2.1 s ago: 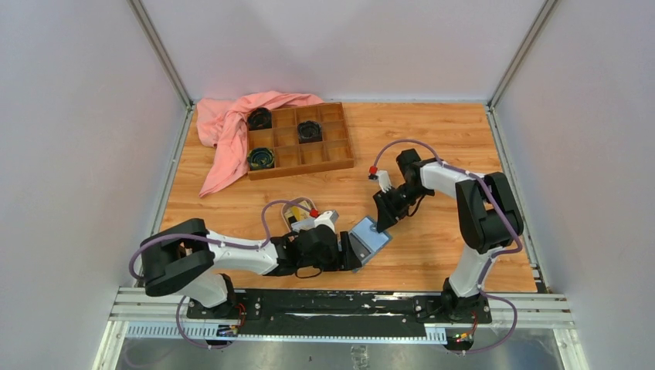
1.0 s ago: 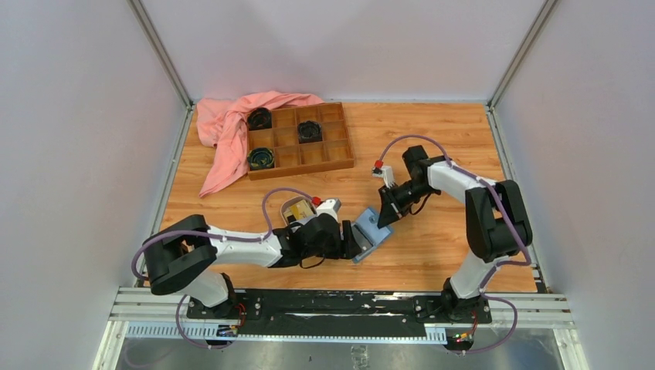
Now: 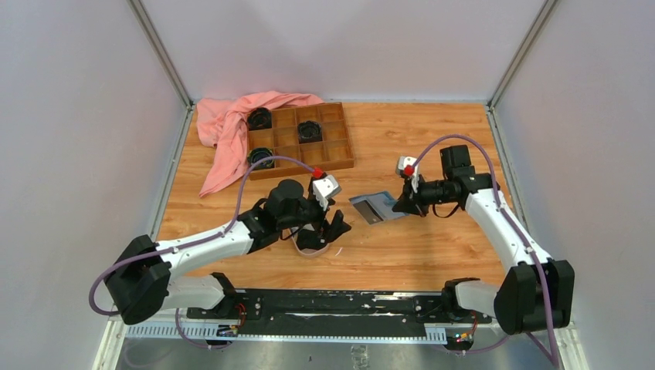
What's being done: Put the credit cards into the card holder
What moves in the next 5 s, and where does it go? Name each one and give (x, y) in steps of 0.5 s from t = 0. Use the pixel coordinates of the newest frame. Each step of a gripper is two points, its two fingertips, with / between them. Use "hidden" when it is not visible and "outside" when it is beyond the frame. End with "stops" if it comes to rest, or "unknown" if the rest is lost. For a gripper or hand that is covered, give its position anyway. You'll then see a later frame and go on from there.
blue card holder: (378, 207) (366, 228) (369, 235) (370, 233) (380, 234) (385, 234) (389, 232) (394, 230) (394, 230) (394, 230) (393, 224)
robot's left gripper: (336, 203)/(351, 227) (337, 202)/(344, 233) (344, 217)/(346, 249) (353, 248)/(351, 260) (372, 245)/(370, 261) (363, 237)/(370, 247) (368, 231)/(378, 237) (372, 226)/(382, 231) stops
robot's right gripper: (393, 208)/(393, 207) (390, 222)/(390, 221) (390, 225)/(390, 225) (389, 222)/(389, 221) (388, 223)/(388, 222) (385, 231)/(385, 230) (388, 231)/(391, 220) (402, 218)/(402, 193) (404, 221)/(398, 207) (401, 226)/(395, 215) (400, 217)/(400, 217)

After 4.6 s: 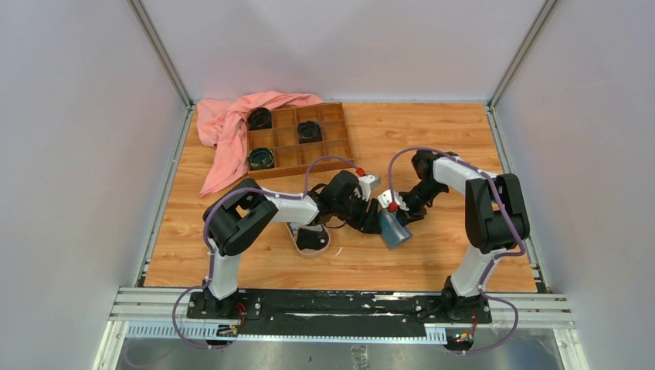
robot's left gripper: (372, 226)/(381, 231) (372, 227)/(380, 231) (372, 220)/(380, 223) (376, 212)/(383, 213) (378, 211)/(386, 213) (380, 212)/(388, 214) (382, 212)/(389, 213) (384, 212)/(390, 213) (384, 212)/(391, 213) (379, 212)/(388, 214) (365, 188)/(377, 194)
robot's right gripper: (401, 225)/(397, 219) (400, 216)/(400, 215) (393, 211)/(393, 211) (396, 214)/(396, 214) (400, 215)/(400, 215) (404, 212)/(404, 212) (403, 211)/(403, 211) (402, 214)/(402, 214) (402, 228)/(407, 204) (409, 202)/(420, 179) (407, 213)/(417, 208)

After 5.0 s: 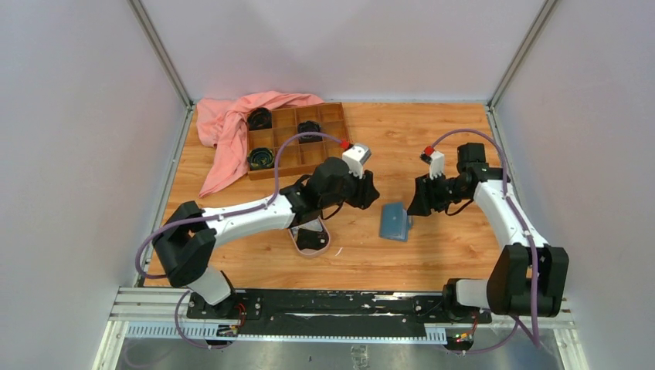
robot's left gripper: (368, 188)/(379, 193) (344, 189)/(359, 193) (368, 223)/(378, 228) (380, 227)/(390, 232) (385, 219)/(395, 221) (391, 202)/(401, 208) (390, 209)/(399, 220) stops
robot's right gripper: (407, 212)/(417, 207) (408, 218)/(417, 216) (412, 217)/(413, 217) (404, 212)/(404, 212) (403, 198)/(403, 198) (407, 196)/(407, 196) (404, 197)/(404, 197) (401, 204)/(401, 204) stops

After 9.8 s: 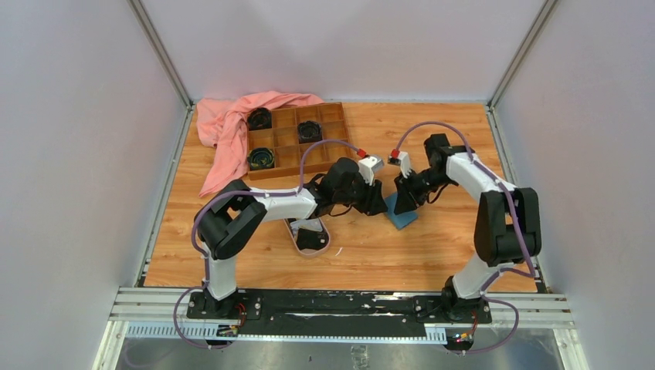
blue card holder: (400, 212) (399, 214) (398, 217) (398, 222) (398, 228) stops
robot's left gripper: (381, 204)/(388, 209) (378, 196)/(386, 206) (380, 197)/(389, 203) (382, 223)/(390, 227) (358, 203)/(376, 218) (374, 189)/(390, 205) (383, 208)/(392, 220) (392, 210)/(400, 222) (392, 213)/(397, 220) (397, 216)/(397, 216) (397, 221)/(397, 221)
robot's right gripper: (395, 212)/(397, 210) (413, 208)/(421, 205) (410, 213)/(415, 211) (399, 215)/(401, 213) (408, 202)/(412, 193) (400, 217)/(401, 217) stops

